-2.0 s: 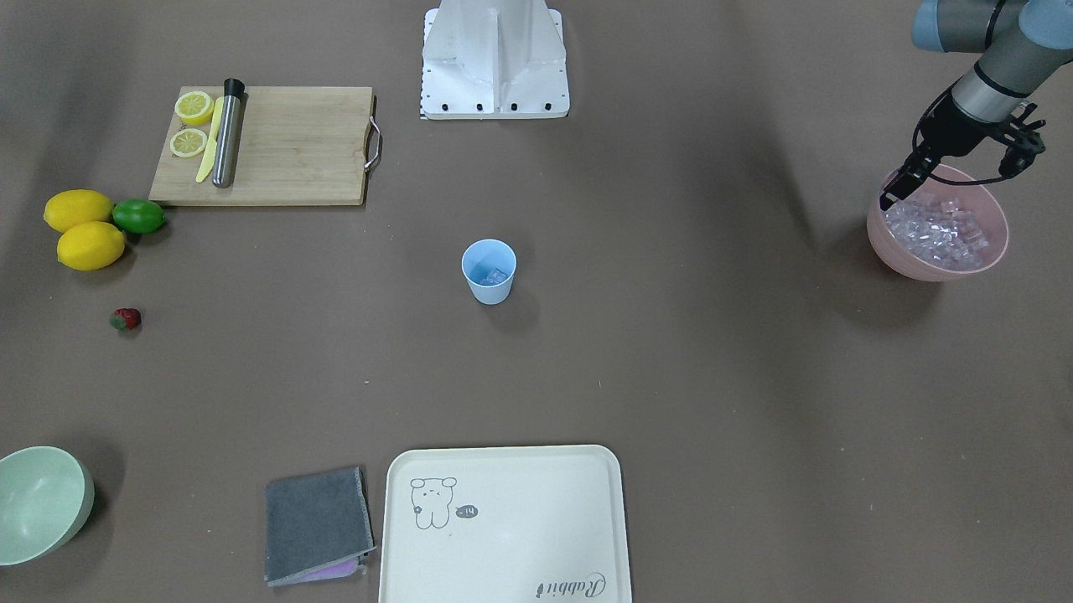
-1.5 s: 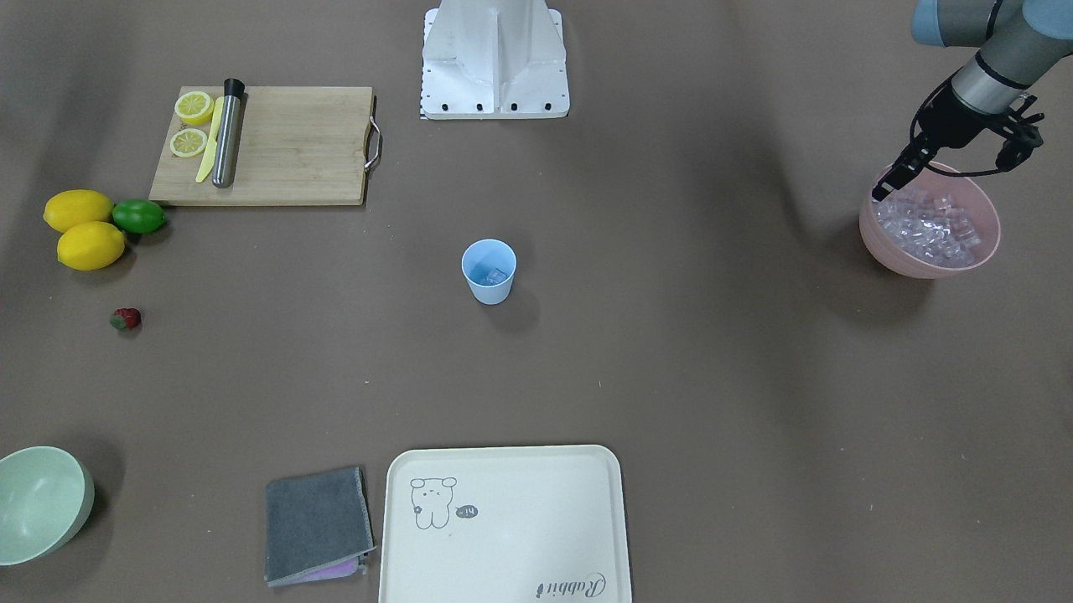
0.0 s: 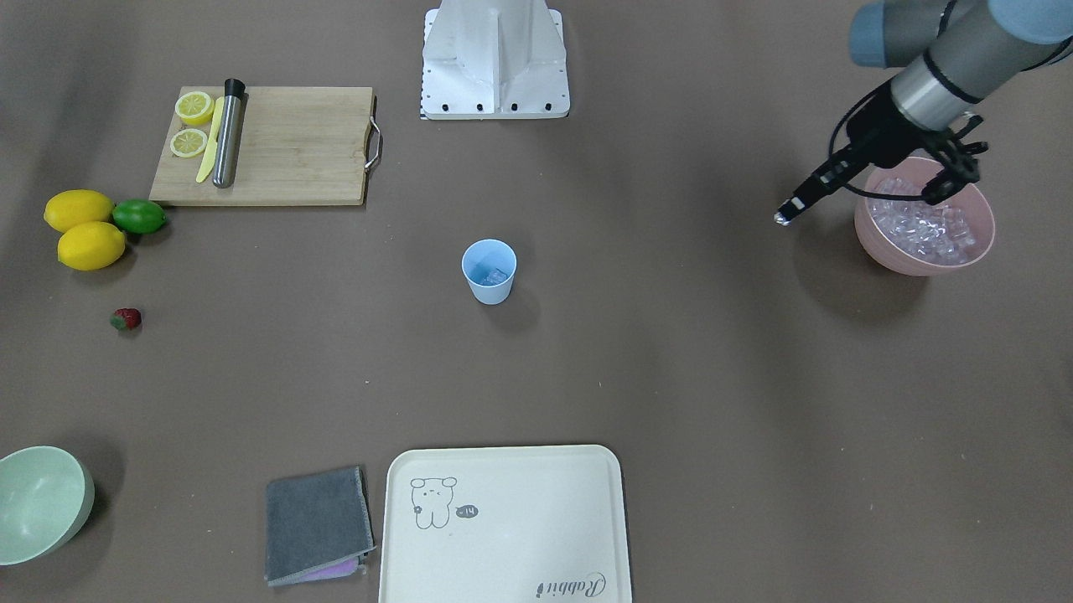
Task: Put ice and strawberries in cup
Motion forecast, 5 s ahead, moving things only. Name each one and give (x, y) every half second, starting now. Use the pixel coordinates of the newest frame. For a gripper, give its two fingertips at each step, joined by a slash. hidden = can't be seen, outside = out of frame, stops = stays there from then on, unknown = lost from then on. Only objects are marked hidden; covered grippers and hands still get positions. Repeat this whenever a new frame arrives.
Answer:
clear ice cube: (781, 219) (650, 232) (529, 244) (501, 254) (487, 261) stops
red strawberry: (126, 318) (126, 318) (126, 318) (126, 318) (126, 318) (126, 318) (126, 318) (126, 318) (127, 318) (136, 317) (250, 294)
robot's left gripper: (792, 210)/(784, 216) (630, 224)/(617, 229) (531, 238)/(517, 243) (500, 243)/(485, 248) (503, 239)/(463, 250) (538, 227)/(482, 239) (603, 218)/(542, 226) (624, 220)/(562, 228) (627, 221)/(565, 229) (636, 224)/(574, 232) (768, 267)/(702, 270)
robot's right gripper: outside outside outside outside (50, 229)/outside (89, 280)/(20, 297) (119, 310)/(52, 323) (140, 317)/(80, 331) (149, 316)/(101, 328) (150, 317)/(128, 323) (255, 281)/(231, 285)

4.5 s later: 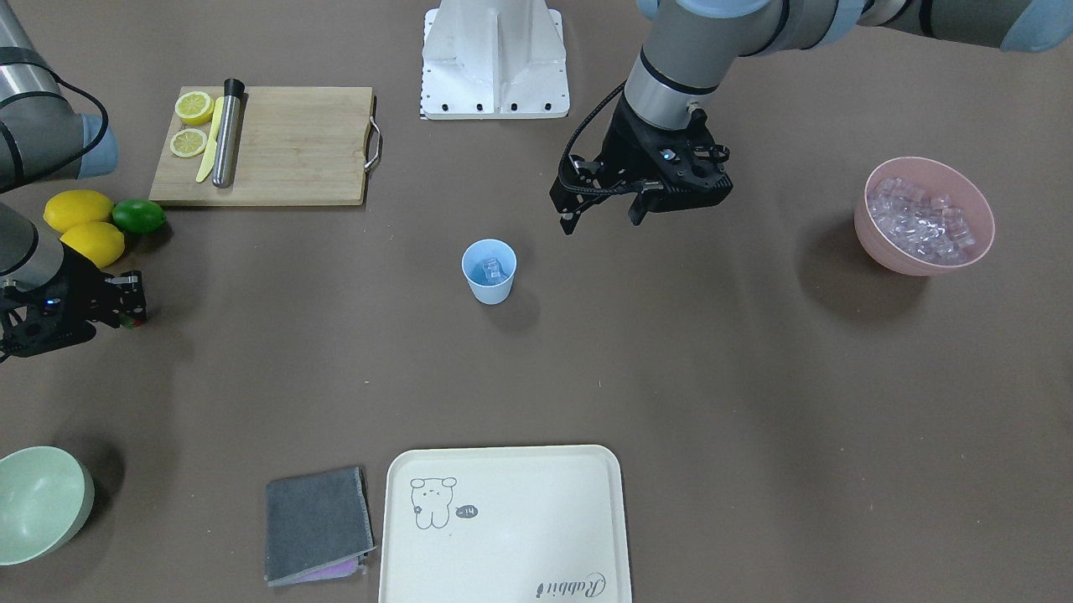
red strawberry: (129, 318) (243, 295) (357, 272) (468, 250) (482, 262) (496, 275) stops
robot's left gripper: (633, 223)/(571, 231) (757, 264)/(691, 267) (867, 279)/(801, 281) (888, 281)/(822, 283) (887, 281)/(822, 284) (887, 281)/(822, 284) (933, 291)/(863, 286) outside/(1020, 286) outside outside outside
robot's right gripper: (148, 317)/(125, 323) (244, 284)/(220, 289) (406, 251)/(383, 254) (478, 249)/(456, 249) (491, 248)/(469, 248) (513, 256)/(465, 255) (421, 265)/(356, 268) (125, 287)/(51, 302) outside outside outside

